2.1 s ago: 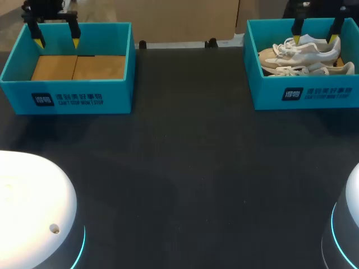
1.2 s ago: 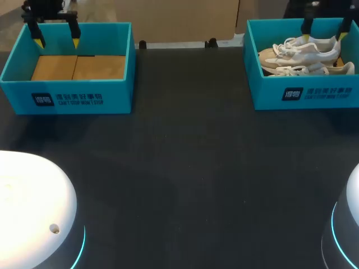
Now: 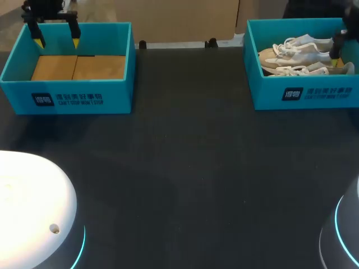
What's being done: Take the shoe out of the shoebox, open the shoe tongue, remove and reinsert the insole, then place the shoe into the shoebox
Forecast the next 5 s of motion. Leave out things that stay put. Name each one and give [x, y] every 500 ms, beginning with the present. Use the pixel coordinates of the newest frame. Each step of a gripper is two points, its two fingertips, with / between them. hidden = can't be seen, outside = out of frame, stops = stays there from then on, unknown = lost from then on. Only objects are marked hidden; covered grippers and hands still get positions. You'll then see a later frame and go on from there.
white sneaker: [308, 76] [308, 76] [308, 76] [308, 76] [308, 75] [310, 68] [315, 49] [318, 32] [300, 40] [275, 60] [248, 87]
robot's right gripper: [334, 66]/outside [341, 71]/outside [340, 77]/outside [338, 82]/[357, 81] [344, 86]/[351, 86] [349, 76]/[353, 76] [358, 54]/outside outside [353, 45]/[358, 45] [328, 67]/[333, 67] [312, 85]/[317, 85]

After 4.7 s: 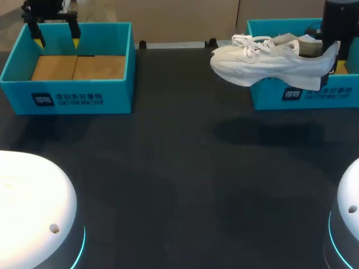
white sneaker: [275, 62] [230, 104] [213, 124] [196, 147] [178, 175] [172, 182] [167, 189] stops
black insole: hidden [239, 106] [222, 125] [204, 147] [185, 173] [179, 180] [173, 187] stops
robot's right gripper: [329, 68]/[334, 68] [291, 106]/[296, 106] [272, 128]/[277, 129] [256, 148]/[261, 148] [236, 170]/[241, 170] [229, 177]/[233, 177] [222, 181]/[226, 181] [210, 180]/[232, 179] [208, 162]/[242, 163] [226, 161]/[258, 152] [247, 165]/[270, 147]

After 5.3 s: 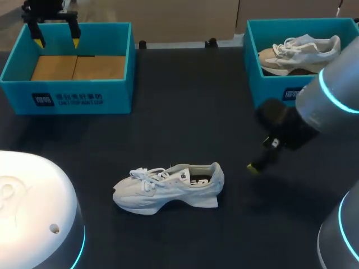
robot's right gripper: [251, 169]/[265, 148] [272, 188]/[265, 165] [278, 190]/[268, 165] [283, 195]/[277, 170] [264, 194]/[261, 169] [256, 196]/[253, 170] [238, 197]/[236, 171] [224, 198]/[222, 171] [215, 197]/[213, 171] [209, 199]/[206, 173] [202, 201]/[200, 174]

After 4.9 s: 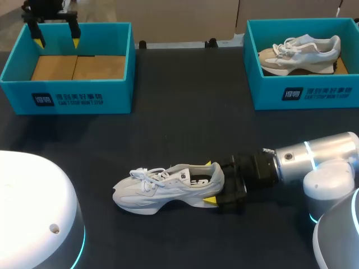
robot's left gripper: [46, 47]/[75, 46] [46, 47]/[75, 46] [46, 47]/[75, 46] [46, 47]/[75, 46] [50, 52]/[79, 49] [70, 81]/[102, 80] [77, 84]/[109, 84] [121, 126]/[155, 129] [141, 148]/[176, 149] [149, 160]/[183, 162] [165, 170]/[198, 171]

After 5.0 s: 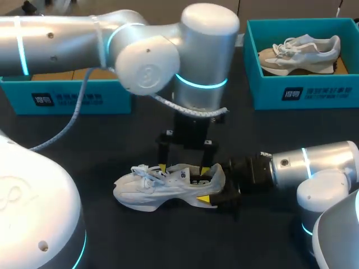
robot's left gripper: [165, 170]/[198, 171] [163, 174]/[194, 178] [161, 174]/[188, 180] [168, 173]/[179, 176] [162, 171]/[164, 171] [136, 173]/[137, 173] [117, 181]/[119, 181] [107, 178]/[128, 174] [116, 148]/[141, 149] [146, 136]/[149, 138] [160, 140]/[161, 140]

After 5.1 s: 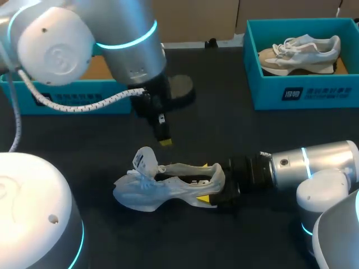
robot's left gripper: [166, 143]/[166, 143] [176, 154]/[175, 154] [190, 168]/[190, 168] [194, 173]/[194, 174] [191, 186]/[191, 186] [178, 191]/[178, 191] [175, 189]/[173, 199] [176, 186]/[174, 198] [175, 185]/[175, 187] [176, 186]/[176, 187] [178, 177]/[178, 178]

